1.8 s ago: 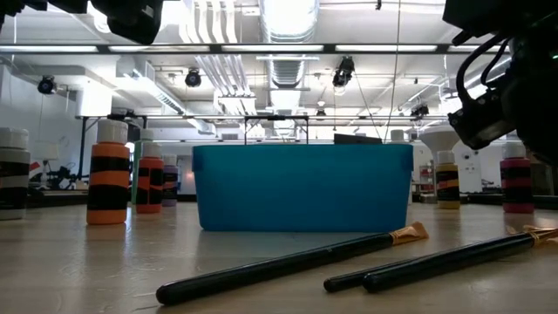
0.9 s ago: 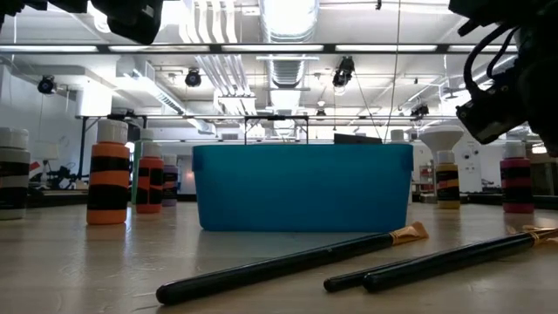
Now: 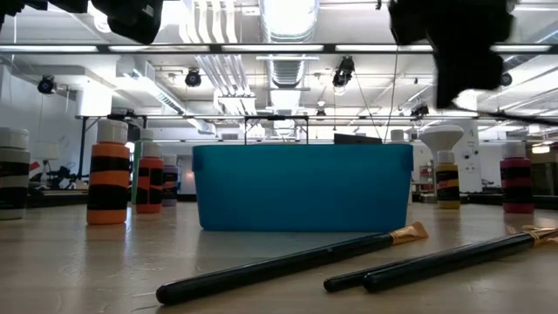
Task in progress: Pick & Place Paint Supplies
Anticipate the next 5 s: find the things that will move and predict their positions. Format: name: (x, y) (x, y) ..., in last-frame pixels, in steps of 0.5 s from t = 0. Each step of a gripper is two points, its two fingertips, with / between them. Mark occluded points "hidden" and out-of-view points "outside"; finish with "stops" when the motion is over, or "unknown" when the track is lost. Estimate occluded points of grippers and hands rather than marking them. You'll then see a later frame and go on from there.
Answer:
thin black paintbrush: (506, 117) (383, 63) (319, 66) (304, 109) (298, 133) (294, 152) hidden hidden hidden (323, 160) (324, 160)
robot's right gripper: (438, 109)/(438, 109) (356, 30)/(356, 30) (314, 32)/(314, 32) (297, 73)/(297, 73) (286, 100)/(286, 100) (284, 123)/(284, 123) (289, 137)/(289, 137) (290, 139)/(290, 139) (294, 123)/(294, 123) (308, 128)/(308, 128) (315, 128)/(315, 128)

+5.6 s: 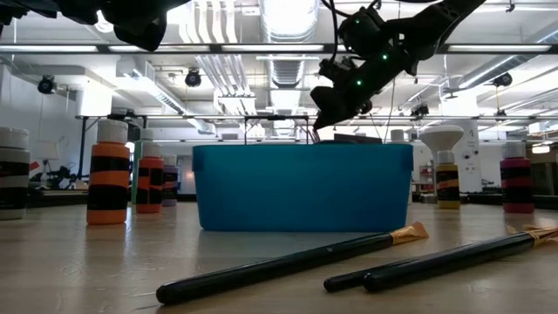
robot's left gripper: outside outside outside (207, 22)/(207, 16) outside outside (187, 16)/(184, 5) (183, 22)/(180, 12) (182, 24)/(179, 15) stops
robot's right gripper: (315, 128)/(316, 128) (317, 82)/(322, 82) outside outside outside outside outside/(332, 2) (349, 32)/(350, 39) (434, 30)/(436, 39) (475, 73)/(486, 82) (494, 127)/(515, 132)

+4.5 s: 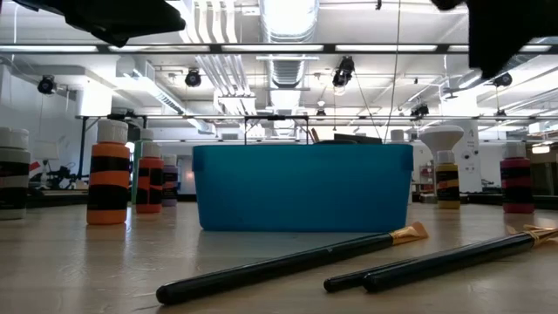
thin black paintbrush: (549, 230) (549, 230) (549, 230) (549, 230) (550, 230) (551, 224) (549, 193) (548, 162) (514, 131) (438, 120) (362, 77)
robot's right gripper: (475, 73)/(486, 82) (494, 127)/(515, 132) (509, 184)/(546, 192) (521, 231)/(550, 232) (527, 240)/(548, 239) (537, 241)/(541, 241) (538, 216)/(538, 216) (519, 159)/(519, 159) (459, 112)/(459, 112) (403, 77)/(403, 77) (354, 37)/(354, 37)

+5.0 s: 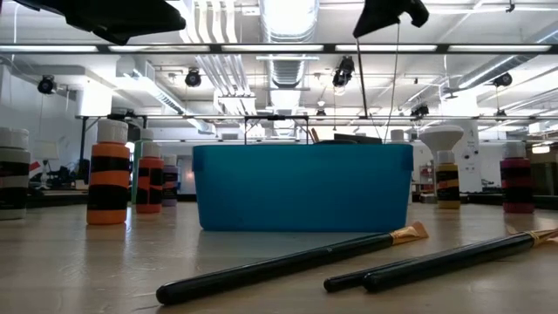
thin black paintbrush: (362, 77) (340, 85) (330, 109) (328, 129) (331, 150) (329, 160) stops
robot's right gripper: (354, 37)/(354, 37) (334, 47)/(334, 47) (321, 73)/(321, 73) (316, 98)/(316, 98) (321, 118)/(321, 118) (320, 129)/(320, 129) (319, 128)/(320, 128) (310, 108)/(318, 110) (316, 62)/(326, 66) outside outside

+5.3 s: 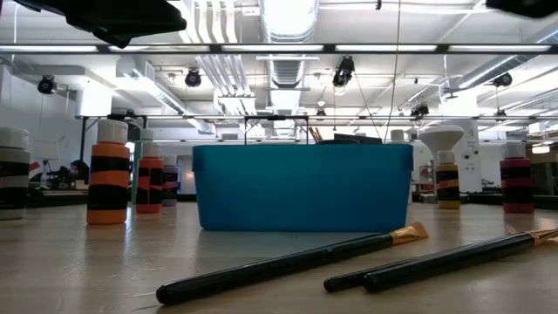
thick black paintbrush: (464, 257) (467, 255) (471, 253) (470, 255) (466, 258) (476, 230) (485, 201) hidden hidden hidden hidden
robot's left gripper: (184, 24)/(180, 17) (184, 26)/(179, 19) (183, 29)/(178, 23) (183, 30)/(179, 23) (183, 30)/(179, 23) (183, 30)/(179, 23) (183, 30)/(178, 21) outside outside outside outside
robot's right gripper: outside outside outside/(550, 222) outside/(547, 241) outside/(525, 232) (549, 238)/(547, 238) (554, 153)/(554, 153) (438, 9)/(438, 9) outside outside outside

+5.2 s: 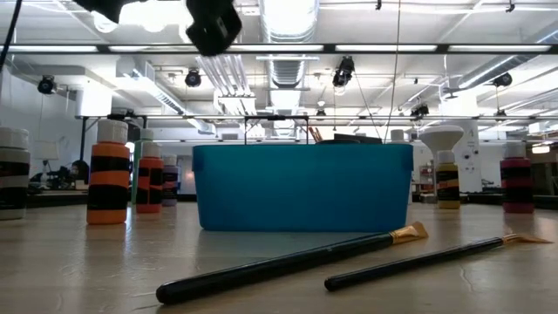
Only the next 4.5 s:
thick black paintbrush: hidden hidden hidden hidden (225, 2) (223, 8) (268, 24) (290, 27) (295, 23) (295, 23)

